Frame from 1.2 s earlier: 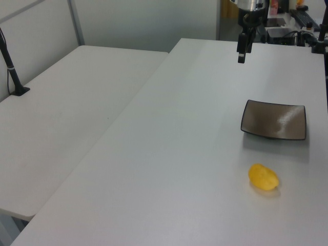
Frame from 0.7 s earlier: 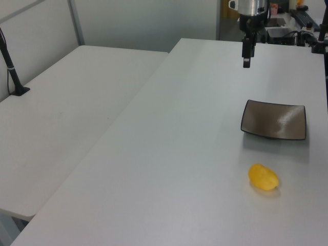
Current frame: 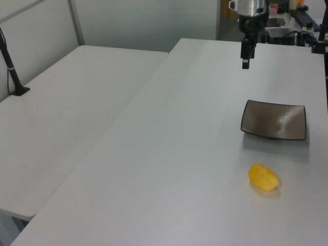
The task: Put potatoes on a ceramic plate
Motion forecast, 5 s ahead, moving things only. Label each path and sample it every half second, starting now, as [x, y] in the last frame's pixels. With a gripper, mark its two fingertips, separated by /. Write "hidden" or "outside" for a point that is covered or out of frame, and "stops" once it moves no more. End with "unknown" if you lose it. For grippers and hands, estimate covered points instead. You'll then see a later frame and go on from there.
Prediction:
yellow potato: [263, 177] [263, 177] [263, 177] [263, 177] [263, 177] [263, 177] [263, 178] [263, 179] [262, 166] [264, 130] [270, 118]
gripper: [251, 60]/[246, 69] [248, 75]/[243, 86] [257, 99]/[253, 113] [266, 130]/[254, 145] [265, 147]/[248, 160] [268, 162]/[251, 176] [269, 170]/[252, 185] [267, 174]/[255, 185] [267, 165]/[256, 177] [265, 125]/[260, 137] [266, 103]/[260, 115]

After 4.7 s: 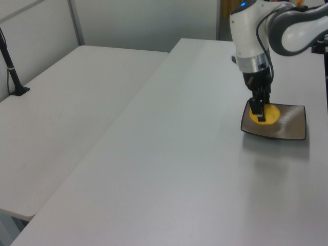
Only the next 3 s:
yellow potato: [265, 114] [271, 120] [265, 122] [270, 121] [278, 120] [274, 122] [272, 123]
gripper: [267, 110]/[262, 122] [261, 102]/[253, 116] [259, 99]/[250, 113] [255, 80]/[252, 93] [254, 48]/[250, 59] [252, 49]/[248, 59] [247, 48]/[242, 58]

